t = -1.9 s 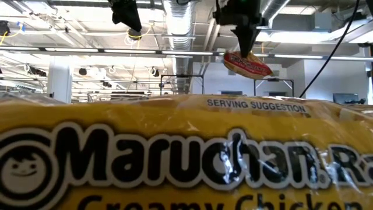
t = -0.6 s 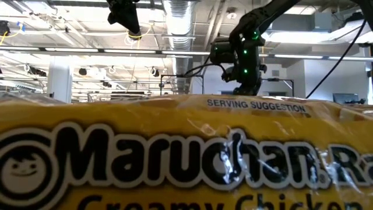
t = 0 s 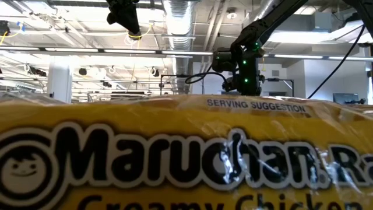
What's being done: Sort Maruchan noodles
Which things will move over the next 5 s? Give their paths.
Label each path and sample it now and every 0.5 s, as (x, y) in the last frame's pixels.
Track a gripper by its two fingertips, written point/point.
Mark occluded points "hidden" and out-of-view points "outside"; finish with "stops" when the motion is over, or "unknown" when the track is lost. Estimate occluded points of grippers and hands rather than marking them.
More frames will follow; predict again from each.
robot's right gripper: (251, 111)/(251, 111) (250, 114)/(251, 112) (248, 117)/(251, 113) (240, 104)/(244, 102) (244, 104)/(251, 107) (245, 114)/(253, 116) (247, 123)/(257, 124) (249, 125)/(253, 125) (254, 119)/(255, 119) (253, 108)/(254, 108) (250, 99)/(250, 99)

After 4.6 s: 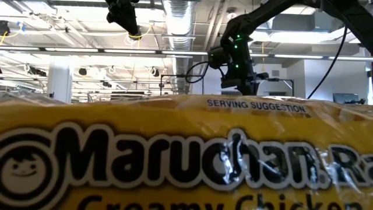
robot's left gripper: (135, 34)/(136, 33) (135, 34)/(136, 33) (135, 34)/(136, 33) (135, 35)/(136, 34) (135, 35)/(136, 34) (135, 35)/(136, 34) (135, 35)/(136, 34) (135, 35)/(136, 34) (135, 35)/(136, 34) (132, 28)/(134, 27) (121, 23)/(123, 21)
robot's right gripper: (253, 106)/(253, 106) (246, 100)/(246, 100) (243, 103)/(243, 103) (243, 107)/(245, 107) (240, 108)/(246, 106) (238, 108)/(245, 105) (238, 108)/(246, 105) (240, 108)/(247, 105) (241, 107)/(248, 104) (232, 85)/(239, 85) (225, 65)/(231, 65)

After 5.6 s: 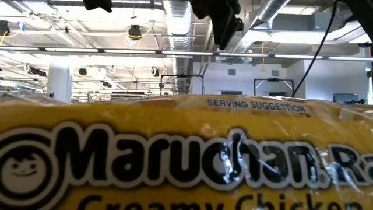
yellow creamy chicken ramen packet: (188, 155) (188, 155) (188, 155) (188, 155) (188, 155) (189, 155) (190, 155) (190, 151) (189, 144) (188, 129) (185, 100)
robot's left gripper: (112, 11)/(112, 7) (110, 8)/(109, 4) (108, 8)/(108, 4) (101, 9)/(100, 5) (101, 9)/(100, 5) (101, 9)/(100, 5) (100, 10)/(99, 6) (100, 10)/(99, 6) (100, 10)/(99, 6) (99, 11)/(99, 8) (100, 15)/(99, 12)
robot's right gripper: (218, 44)/(223, 50) (222, 18)/(225, 31) outside/(209, 16) outside outside outside/(182, 13) (198, 22)/(196, 70) (264, 133)/(245, 138) (237, 135)/(237, 136) (203, 69)/(203, 69) (188, 35)/(188, 35)

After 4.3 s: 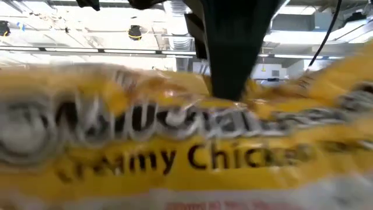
yellow creamy chicken ramen packet: (189, 140) (186, 111) (183, 83) (180, 54) (181, 58) (180, 60) (169, 56) (167, 56) (167, 55) (166, 54) (157, 44)
robot's left gripper: (100, 10)/(99, 6) (99, 14)/(98, 11) (101, 21)/(101, 18) (100, 24)/(100, 22) (94, 27)/(94, 25) (100, 34)/(101, 32) (115, 21)/(116, 18) outside outside outside outside
robot's right gripper: (230, 101)/(230, 101) (190, 33)/(190, 34) (187, 47)/(187, 47) (187, 47)/(187, 47) (186, 53)/(186, 53) (187, 55)/(187, 55) (174, 49)/(174, 49) (174, 50)/(174, 50) (174, 50)/(174, 50) (174, 49)/(174, 49) (165, 39)/(165, 38)

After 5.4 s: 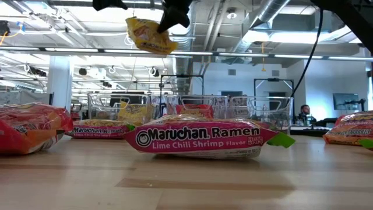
yellow creamy chicken ramen packet: (150, 37) (149, 24) (150, 23) (152, 23) (151, 21) (151, 18) (152, 16) (152, 18) (147, 24) (133, 42) (133, 53)
robot's left gripper: (128, 9)/outside (132, 17)/(135, 7) (136, 12)/outside (136, 13)/(139, 0) (135, 15)/(137, 2) (135, 14)/(138, 2) (138, 13)/(139, 3) (140, 8)/(140, 8) (138, 15)/(138, 15) (133, 24)/(133, 24) (130, 38)/(130, 38)
robot's right gripper: (159, 31)/(159, 31) (158, 19)/(158, 18) (159, 19)/(159, 19) (159, 17)/(159, 17) (160, 16)/(160, 16) (158, 12)/(158, 12) (156, 8)/(156, 8) (156, 9)/(156, 9) (158, 12)/(160, 8) (173, 3)/outside outside

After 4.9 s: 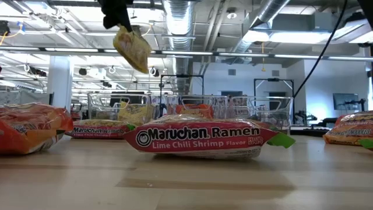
yellow creamy chicken ramen packet: (132, 48) (134, 74) (135, 97) (135, 109) (133, 111) stops
robot's left gripper: (131, 32)/(131, 32) (134, 58)/(134, 58) (136, 81)/(136, 81) (132, 97)/(132, 97) (128, 98)/(128, 98) (124, 98)/(125, 98) (133, 76)/(135, 75) (147, 41)/(149, 37) (133, 3)/outside outside outside
robot's right gripper: outside outside outside outside outside outside outside (226, 4)/(230, 4) (228, 3)/(231, 9) outside/(224, 7) outside

